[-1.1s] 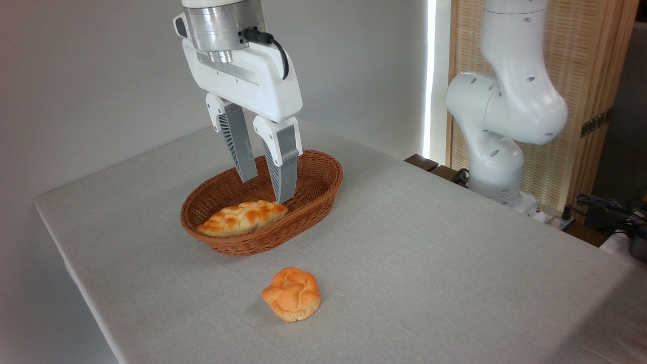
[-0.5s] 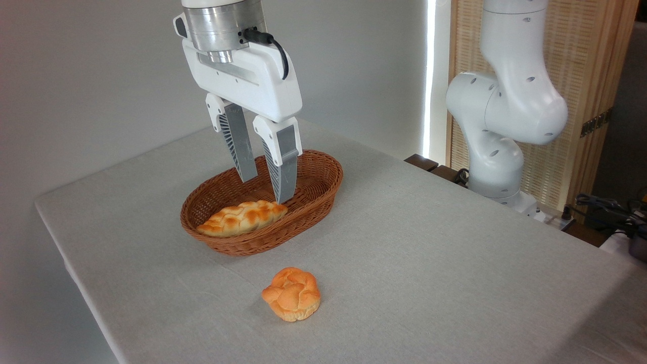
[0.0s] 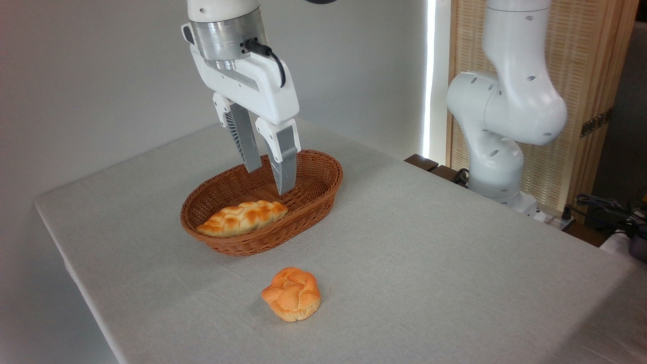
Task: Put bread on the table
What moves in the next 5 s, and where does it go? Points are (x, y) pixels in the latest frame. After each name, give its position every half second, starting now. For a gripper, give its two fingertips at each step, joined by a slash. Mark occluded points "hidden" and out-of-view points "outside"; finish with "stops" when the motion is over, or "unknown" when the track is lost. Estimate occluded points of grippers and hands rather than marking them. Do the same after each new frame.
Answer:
long braided bread loaf: (242, 220) (242, 220) (242, 220) (242, 220) (242, 220) (262, 217) (296, 212) (330, 206) (368, 273) (371, 291) (370, 295)
robot gripper: (253, 171)/(284, 194) (230, 180)/(259, 200) (224, 194)/(249, 213) (227, 203)/(249, 222) (230, 212)/(249, 231) (251, 212)/(269, 230) (284, 207)/(302, 222) (317, 202)/(335, 213) (356, 269)/(374, 281) (358, 286)/(378, 300) (338, 262)/(374, 288)

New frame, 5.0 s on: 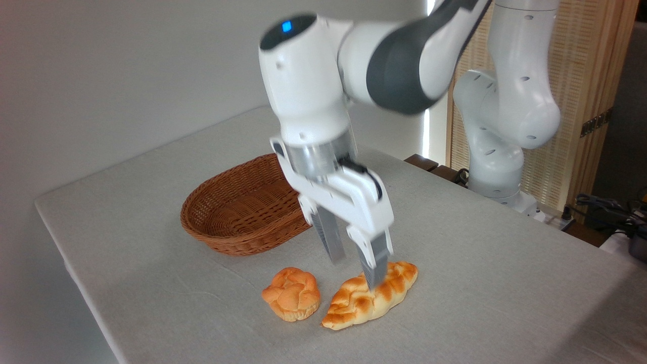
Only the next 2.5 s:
robot gripper: (338, 262)/(374, 288) (267, 152)/(304, 177) (247, 165)/(281, 191) (232, 176)/(263, 202) (237, 177)/(269, 203) (242, 178)/(275, 203)

